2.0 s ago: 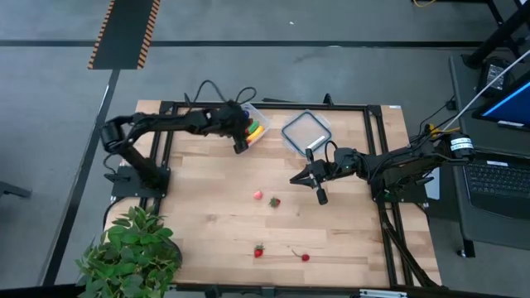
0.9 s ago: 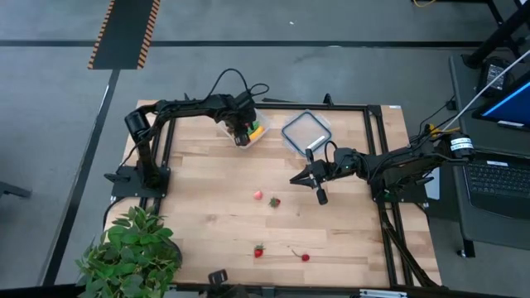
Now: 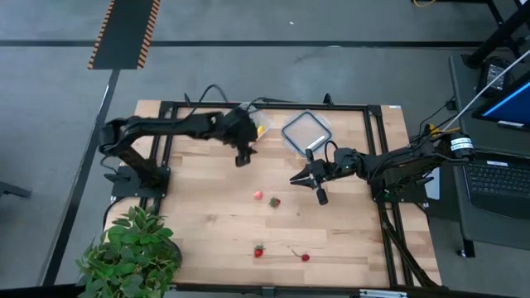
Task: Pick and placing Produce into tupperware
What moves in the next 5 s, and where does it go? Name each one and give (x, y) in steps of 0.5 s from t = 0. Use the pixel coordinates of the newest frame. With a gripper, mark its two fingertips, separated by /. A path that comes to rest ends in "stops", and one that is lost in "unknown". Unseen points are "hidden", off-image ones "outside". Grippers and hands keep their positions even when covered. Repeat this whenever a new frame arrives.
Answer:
strawberry: (275, 202) (275, 202) (275, 202) (275, 202) (275, 202) (275, 202) (275, 202) (275, 202) (276, 199) (280, 193) (283, 185)
robot's left gripper: (256, 142)/(257, 152) (246, 162)/(246, 173) (243, 177)/(243, 188) (241, 185)/(240, 197) stops
robot's right gripper: (291, 183)/(290, 181) (289, 192)/(285, 177) (283, 203)/(280, 187) (280, 208)/(278, 193) (279, 210)/(277, 194) (277, 210)/(275, 196) (275, 211)/(273, 197) (276, 208)/(275, 201) (276, 207)/(275, 200) (279, 202)/(278, 195) (282, 191)/(282, 184)

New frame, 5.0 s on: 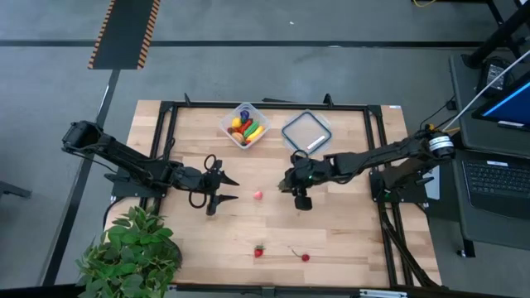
strawberry: (283, 185) (296, 177) (310, 169) (316, 176) (313, 172) (292, 160) (272, 147) (255, 135) (249, 129) stops
robot's right gripper: (282, 191)/(282, 184) (295, 176)/(295, 168) (305, 175)/(304, 167) (312, 184)/(310, 176) (308, 177)/(307, 170) (288, 169)/(288, 162) (267, 155)/(268, 148) (255, 140)/(254, 133) (249, 132)/(249, 126) (252, 131)/(253, 126) (252, 132)/(253, 126)

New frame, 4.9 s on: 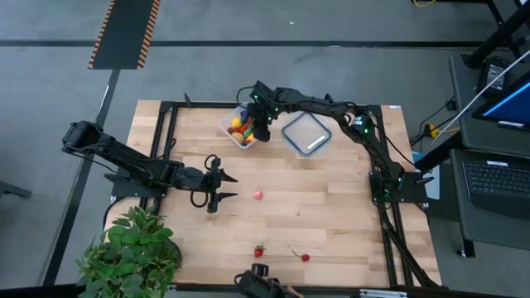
robot's right gripper: (252, 131)/(253, 126) (253, 130)/(254, 125) (259, 123)/(259, 123) (262, 141)/(262, 141) (287, 158)/(287, 158) (310, 189)/(310, 189) (312, 195)/(312, 194) (313, 199)/(313, 199) (316, 225)/(316, 225) (312, 244)/(312, 244) (310, 254)/(310, 254)

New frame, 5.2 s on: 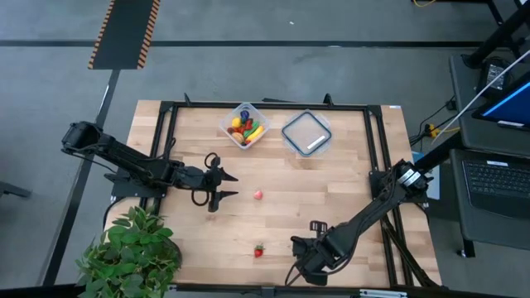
robot's right gripper: (310, 254)/(310, 253) (304, 264)/(305, 253) (304, 266)/(306, 254) (306, 262)/(308, 252) (305, 263)/(307, 253) (306, 264)/(308, 253) (305, 263)/(307, 252) (305, 263)/(307, 252) (304, 259)/(305, 255) (303, 260)/(303, 258) (300, 250)/(301, 249)

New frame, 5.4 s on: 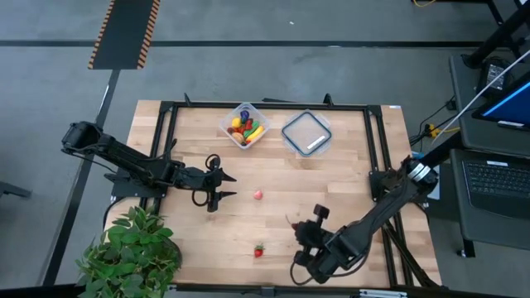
red cherry with stem: (293, 225) (289, 218) (279, 219) (267, 216) (260, 194) (254, 167) (255, 140) (246, 134) (243, 131) stops
robot's right gripper: (294, 226)/(295, 225) (290, 215)/(291, 214) (282, 220)/(283, 219) (266, 214)/(266, 213) (257, 200)/(257, 199) (252, 169)/(252, 168) (256, 141)/(256, 140) (246, 137)/(246, 136) (243, 137)/(243, 136) stops

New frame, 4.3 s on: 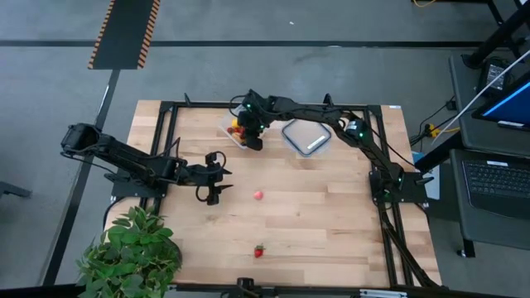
robot's right gripper: (243, 138)/(243, 137) (243, 139)/(243, 137) (242, 139)/(242, 136) (241, 140)/(242, 134) (233, 124)/(235, 119) (229, 126)/(231, 121) (228, 127)/(230, 122) (228, 127)/(229, 121) (222, 130)/(222, 123) (224, 144)/(223, 137) (229, 167)/(228, 159)

